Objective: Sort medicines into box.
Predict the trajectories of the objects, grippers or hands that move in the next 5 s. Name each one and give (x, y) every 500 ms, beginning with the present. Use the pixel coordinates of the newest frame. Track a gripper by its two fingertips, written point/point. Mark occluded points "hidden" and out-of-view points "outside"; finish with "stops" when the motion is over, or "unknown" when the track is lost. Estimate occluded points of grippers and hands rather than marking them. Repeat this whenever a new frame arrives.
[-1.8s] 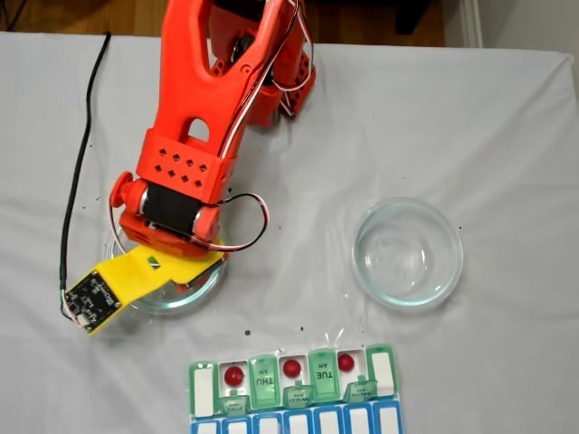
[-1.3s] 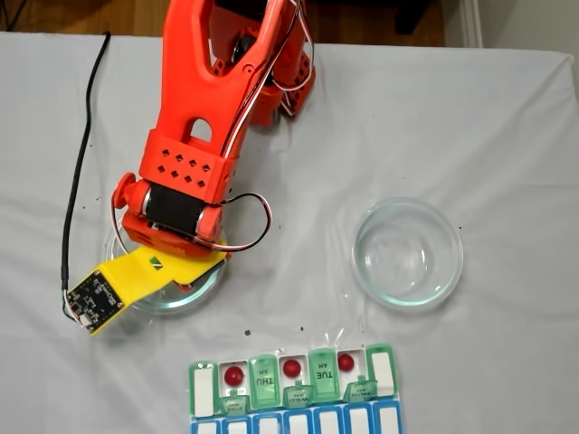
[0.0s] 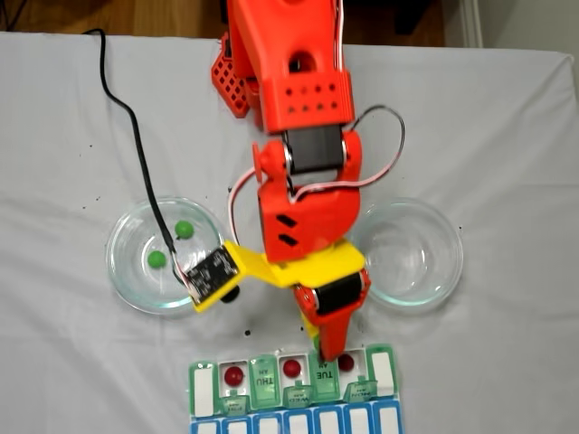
green pill: (320, 343) (341, 344) (346, 357) (346, 356) (349, 363) (353, 369) stops
gripper: (320, 347)/(326, 355) (340, 348)/(347, 356) (344, 359)/(350, 366) (344, 361)/(350, 368) (342, 362)/(348, 369) (338, 353)/(355, 376) (302, 327)/(302, 328) (191, 271)/(191, 271) (180, 237)/(190, 240) (179, 228)/(206, 238) (186, 224)/(195, 228)

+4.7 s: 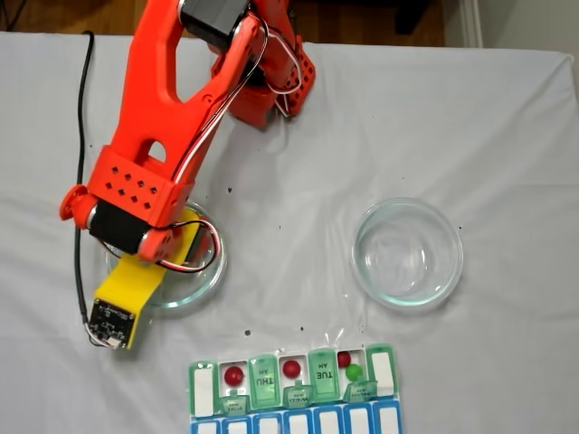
green pill: hidden hidden hidden (258, 333) hidden hidden hidden (292, 386) (289, 380) stops
gripper: (181, 227)/(194, 232) (178, 232)/(188, 237) (177, 298)/(186, 306) (273, 341)/(278, 350) (278, 355)/(282, 365) (290, 372)/(294, 382) (293, 367)/(297, 377) (287, 357)/(297, 384) (227, 300)/(227, 300) (167, 242)/(167, 245) (173, 248)/(167, 283)

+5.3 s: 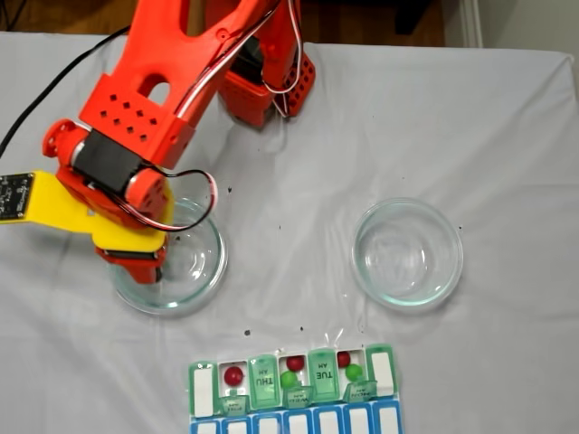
gripper: (157, 236)/(151, 273) (158, 235)/(154, 272) (153, 245)/(151, 276) (159, 247)/(158, 274) (159, 249)/(158, 274) (156, 253)/(155, 276) (156, 254)/(156, 265) (172, 254)/(172, 265) (211, 332)/(211, 343) (223, 383)/(223, 395) (225, 388)/(226, 399)

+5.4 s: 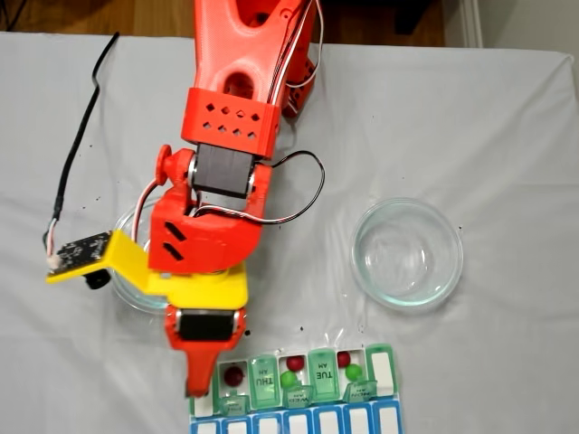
green MON lid: (360, 391) (360, 391) (360, 391) (360, 391) (360, 391) (360, 391) (360, 391) (359, 387) (354, 375) (356, 379) (356, 380)
gripper: (199, 380)/(199, 391) (221, 356)/(220, 367) (225, 358)/(223, 368) (234, 385)/(234, 396) (232, 395)/(234, 412) (255, 380)/(255, 381) (358, 387)/(358, 388) (358, 400)/(358, 400) (348, 348)/(348, 348) (341, 329)/(341, 329) (340, 367)/(340, 367)

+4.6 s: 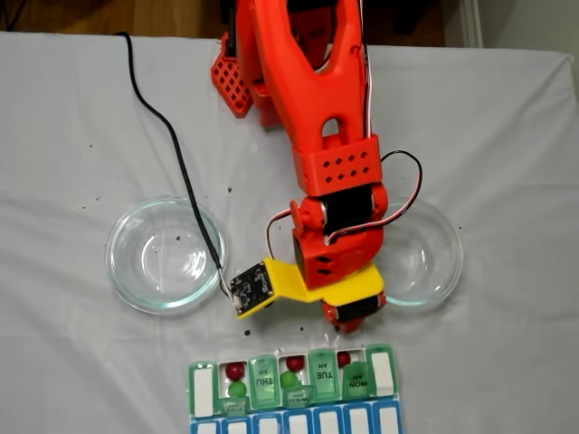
green WED lid: (298, 396) (298, 396) (298, 396) (298, 396) (298, 396) (298, 396) (297, 393) (296, 387) (295, 381) stops
gripper: (343, 325)/(343, 325) (341, 384)/(341, 384) (352, 379)/(352, 379) (346, 324)/(346, 324) (339, 327)/(339, 327) (294, 396)/(294, 396) (290, 418)/(290, 418) (304, 384)/(304, 384) (298, 375)/(298, 375) (299, 340)/(299, 340) (289, 366)/(289, 366)

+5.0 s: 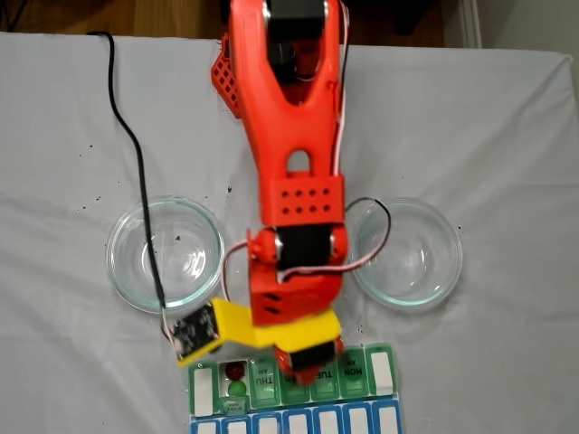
green FRI lid: (234, 406) (234, 406) (234, 406) (234, 388) (234, 385) (234, 384) (234, 384) hidden (234, 384) stops
gripper: (289, 366)/(289, 366) (254, 397)/(254, 397) (230, 413)/(230, 413) (221, 387)/(221, 387) (243, 356)/(243, 356) (245, 356)/(245, 356) (249, 328)/(249, 328) (250, 299)/(250, 299) (257, 310)/(257, 310) (266, 280)/(266, 280) (275, 198)/(275, 199)

